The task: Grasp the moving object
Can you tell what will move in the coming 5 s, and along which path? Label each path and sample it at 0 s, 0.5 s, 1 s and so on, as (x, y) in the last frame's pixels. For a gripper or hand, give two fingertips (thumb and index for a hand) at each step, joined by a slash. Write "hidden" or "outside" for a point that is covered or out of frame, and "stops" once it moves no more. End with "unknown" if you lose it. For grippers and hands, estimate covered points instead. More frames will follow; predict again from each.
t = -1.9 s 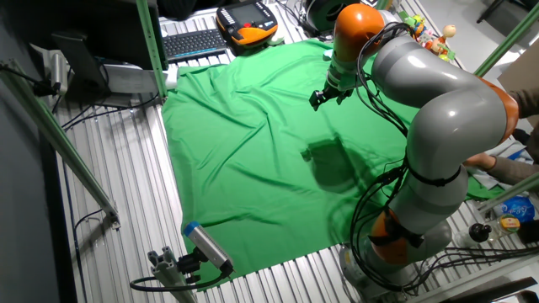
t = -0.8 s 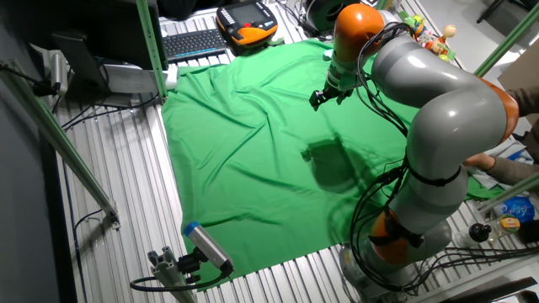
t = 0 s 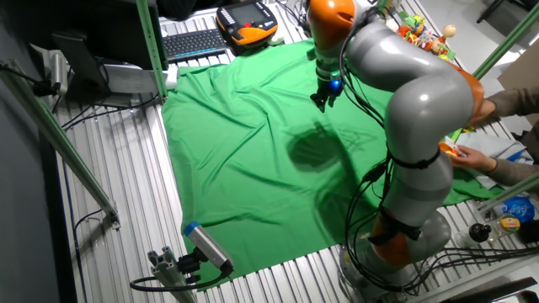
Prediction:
small plush toy with white tag: (446, 148) (447, 145) (447, 146) (443, 145) (370, 129) (335, 124) (321, 127) (315, 131) (309, 140) (307, 150) (307, 156)
orange toy shovel with green handle: (449, 144) (448, 142) (447, 142) (442, 142) (376, 130) (350, 125) (365, 129) (440, 149) (456, 151) (441, 147) (364, 171)
hand on the right: (465, 122)/(466, 128) (465, 120)/(464, 126) (469, 120)/(467, 127) (467, 119)/(464, 126) outside (387, 109)/(383, 107) (401, 113)/(398, 112) (454, 130)/(457, 136) (466, 135)/(470, 143) (456, 135)/(455, 144) (396, 154)/(391, 158)

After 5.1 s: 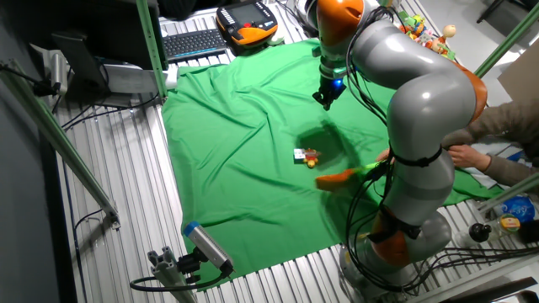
small plush toy with white tag: (307, 157) (307, 130) (308, 130) (310, 133) (310, 131) (308, 122) (313, 124) (315, 130) (317, 134) (316, 135) (315, 130)
orange toy shovel with green handle: (346, 177) (334, 147) (346, 161) (360, 164) (353, 152) (361, 146) (356, 119) (349, 113) (386, 118) (457, 156) (470, 162)
hand on the right: (382, 158)/(376, 161) (368, 142)/(377, 151) (381, 150)/(387, 157) outside (386, 140)/(393, 147) outside outside outside outside (464, 133)/(471, 138) (469, 139)/(478, 144)
gripper: (325, 108)/(325, 108) (325, 108)/(325, 108) (325, 108)/(325, 108) (321, 116)/(324, 114) (314, 124)/(325, 120) (309, 125)/(322, 120) (307, 122)/(322, 116) (309, 123)/(323, 118) (311, 128)/(324, 122) (311, 130)/(320, 127) (310, 125)/(319, 122)

